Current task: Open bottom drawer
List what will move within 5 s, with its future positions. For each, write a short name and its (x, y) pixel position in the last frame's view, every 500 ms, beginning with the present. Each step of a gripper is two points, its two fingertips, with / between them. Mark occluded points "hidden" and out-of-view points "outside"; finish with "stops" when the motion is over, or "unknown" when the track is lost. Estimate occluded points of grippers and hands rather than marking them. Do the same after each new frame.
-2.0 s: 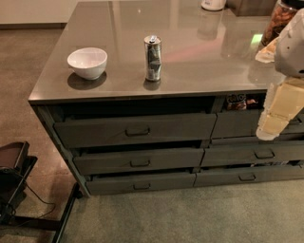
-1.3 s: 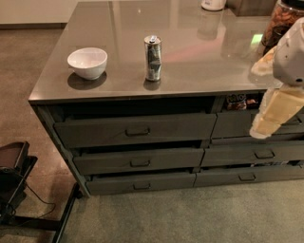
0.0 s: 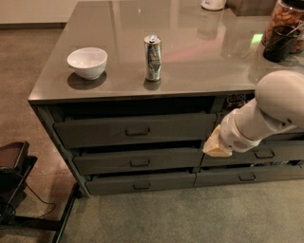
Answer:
robot gripper: (204, 149)/(204, 151) (202, 154)/(202, 156) (195, 167)/(196, 169) (186, 176)/(186, 178) (181, 180)/(182, 182) (178, 185)/(179, 187) (171, 189)/(172, 192) (164, 191)/(164, 193) (159, 192)/(160, 194) stops

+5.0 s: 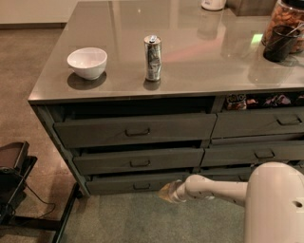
robot gripper: (158, 193)/(159, 195) (163, 182)/(159, 208) (163, 176)/(157, 212) (161, 173)/(154, 210) (158, 171)/(152, 206) (157, 171)/(150, 205) (156, 171)/(150, 204) (158, 171)/(152, 204) (160, 171)/(155, 204) (165, 171)/(159, 202) (168, 170)/(162, 202)

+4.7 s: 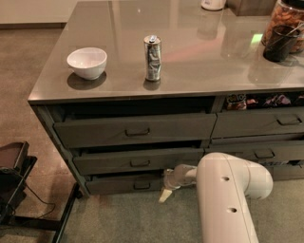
robot gripper: (166, 170)/(161, 202) (168, 170)/(162, 202) (171, 170)/(164, 203) (168, 172)/(163, 195) (167, 174)/(163, 187) (166, 178)/(164, 192) (166, 179)/(164, 193) (166, 179)/(163, 192) (169, 180)/(166, 201) (173, 181)/(171, 215) (175, 184)/(174, 222)

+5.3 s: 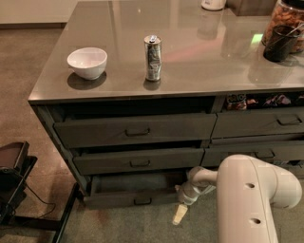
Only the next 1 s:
robot gripper: (176, 186)/(175, 224) (177, 191)/(178, 227) (178, 196)/(182, 230)

